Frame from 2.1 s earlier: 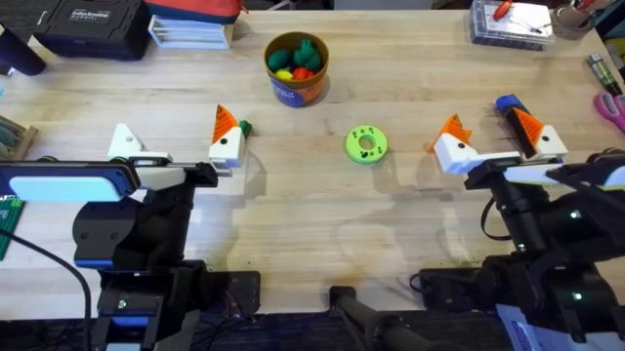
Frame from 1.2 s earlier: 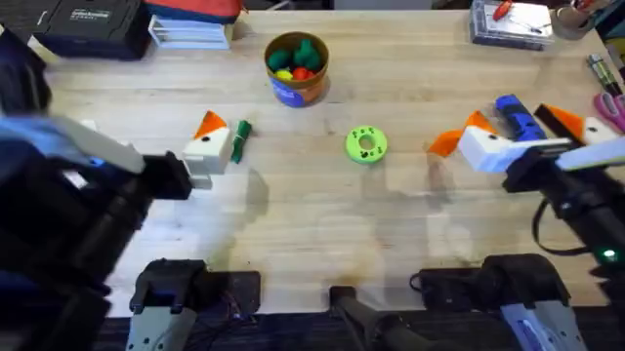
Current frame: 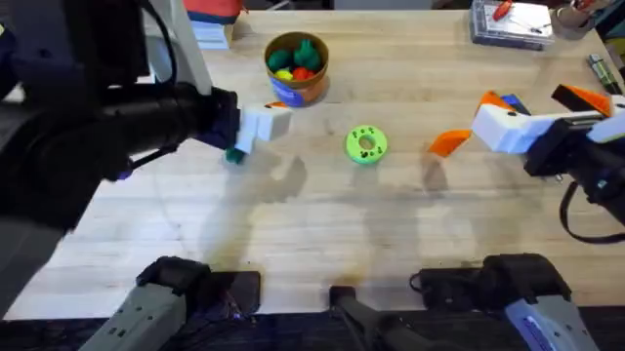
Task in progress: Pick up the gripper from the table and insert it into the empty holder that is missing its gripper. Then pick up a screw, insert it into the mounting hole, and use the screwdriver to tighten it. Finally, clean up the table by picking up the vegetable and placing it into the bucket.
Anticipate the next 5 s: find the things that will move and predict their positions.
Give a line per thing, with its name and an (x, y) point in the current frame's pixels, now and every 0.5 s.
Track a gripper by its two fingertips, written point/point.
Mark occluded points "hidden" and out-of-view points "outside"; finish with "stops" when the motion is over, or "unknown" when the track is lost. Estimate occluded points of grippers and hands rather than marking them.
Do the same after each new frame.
left gripper: (181, 68)/(279, 101) (200, 35)/(317, 96) (185, 31)/(308, 85) (172, 72)/(294, 112) (203, 102)/(302, 136) (216, 117)/(304, 148) (223, 120)/(308, 157) (242, 128)/(319, 178) (260, 135)/(330, 199) (268, 138)/(334, 208) (268, 138)/(334, 208)
right gripper: (489, 92)/(557, 88) (489, 92)/(557, 88) (489, 92)/(557, 88) (489, 92)/(557, 88) (489, 92)/(557, 88) (489, 92)/(557, 88) (487, 94)/(554, 90) (481, 100)/(548, 95) (476, 107)/(542, 100) (465, 113)/(514, 101) (451, 138)/(480, 114)

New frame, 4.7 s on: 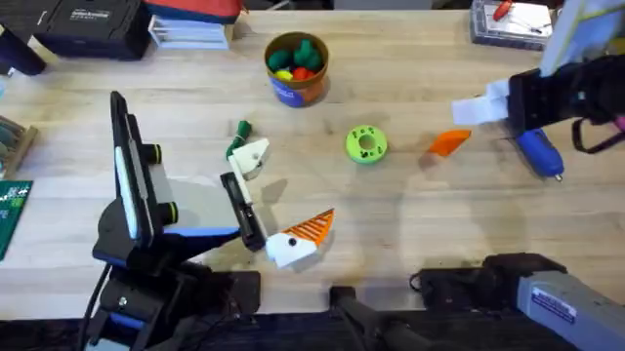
orange gripper finger: (449, 142) (449, 142) (451, 139) (455, 134) (448, 128) (375, 142) (315, 149) (291, 153) (287, 155) (279, 153) (264, 149)
left gripper: (268, 138)/(334, 208) (268, 138)/(334, 208) (268, 138)/(334, 208) (268, 138)/(334, 208) (268, 138)/(334, 208) (268, 138)/(334, 207) (267, 138)/(334, 206) (267, 138)/(334, 204) (266, 138)/(334, 203) (262, 137)/(331, 198) (248, 130)/(323, 181)
right gripper: (459, 116)/(496, 99) (446, 153)/(469, 124) (452, 145)/(464, 128) (460, 138)/(463, 129) (456, 133)/(458, 126) (385, 140)/(388, 149) (330, 141)/(333, 152) (307, 144)/(311, 155) (302, 146)/(306, 157) (293, 144)/(296, 156) (278, 141)/(282, 154)

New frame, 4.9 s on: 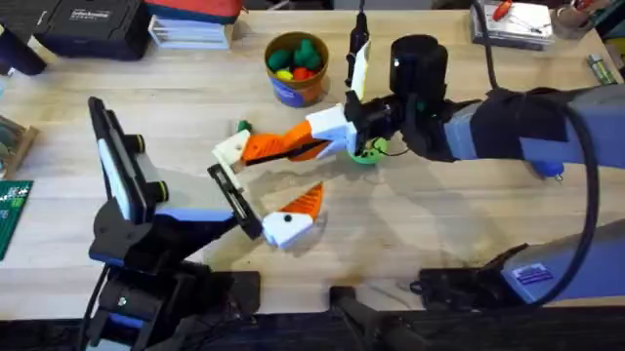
left gripper: (248, 130)/(323, 181) (248, 130)/(323, 181) (249, 131)/(323, 181) (248, 130)/(323, 180) (247, 129)/(322, 178) (277, 138)/(327, 189) (299, 147)/(331, 199) stops
right gripper: (279, 141)/(283, 154) (271, 140)/(276, 152) (263, 138)/(269, 150) (260, 136)/(266, 148) (259, 135)/(264, 148) (258, 134)/(269, 146) (263, 116)/(279, 138) (296, 119)/(315, 132) (346, 144)/(367, 131) (351, 148)/(366, 138) (356, 151)/(365, 145)

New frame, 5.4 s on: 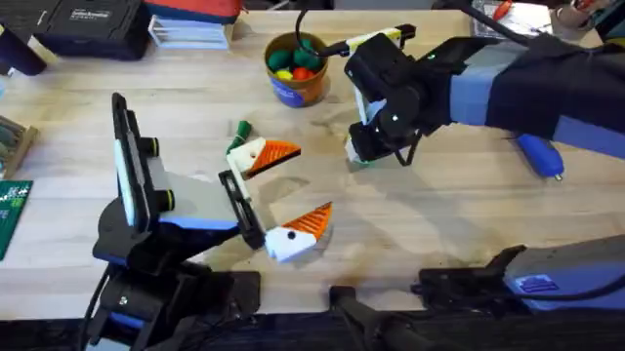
small black screw: hidden hidden (345, 138) (302, 125) (261, 148) hidden hidden hidden hidden hidden (253, 155)
right gripper: (360, 154)/(364, 151) (360, 147)/(364, 145) (342, 138)/(347, 136) (299, 124)/(304, 123) (259, 147)/(264, 145) (250, 156)/(255, 154) (249, 155)/(254, 153) (249, 156)/(254, 154) (246, 161)/(259, 151) (243, 167)/(278, 138) (273, 158)/(317, 123)

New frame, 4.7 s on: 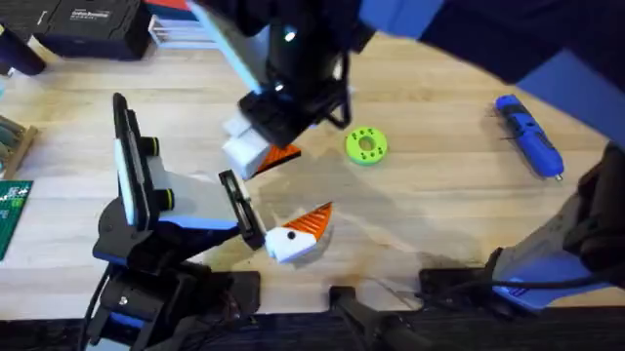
orange gripper finger: (270, 157) (270, 156) (270, 156) (280, 173) (285, 178) stops
small black screw: hidden (253, 155) (253, 155) (262, 172) (265, 178) stops
left gripper: (301, 151)/(332, 201) (301, 151)/(332, 202) (301, 151)/(332, 202) (311, 167)/(321, 182) (314, 172)/(318, 177) stops
right gripper: (244, 168)/(288, 132) (292, 152)/(337, 117) (377, 190)/(418, 155) (393, 224)/(419, 167) (424, 151)/(451, 112) (472, 110)/(503, 89) (491, 121)/(529, 103) (481, 136)/(528, 114) (484, 134)/(528, 113) (494, 128)/(525, 116) (510, 119)/(535, 113)

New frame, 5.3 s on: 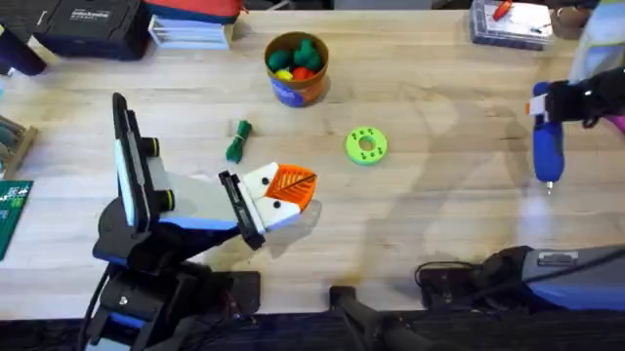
blue electric screwdriver: (547, 134) (579, 111) (586, 103) (515, 63) (421, 44) (326, 63) (276, 84) (270, 91) stops
right gripper: (526, 110)/(552, 105) (564, 83)/(592, 78) (596, 58)/(618, 46) (526, 22)/(555, 17) (428, 5)/(461, 0) (317, 31)/(353, 12) (253, 73)/(291, 37) (246, 88)/(284, 45) stops

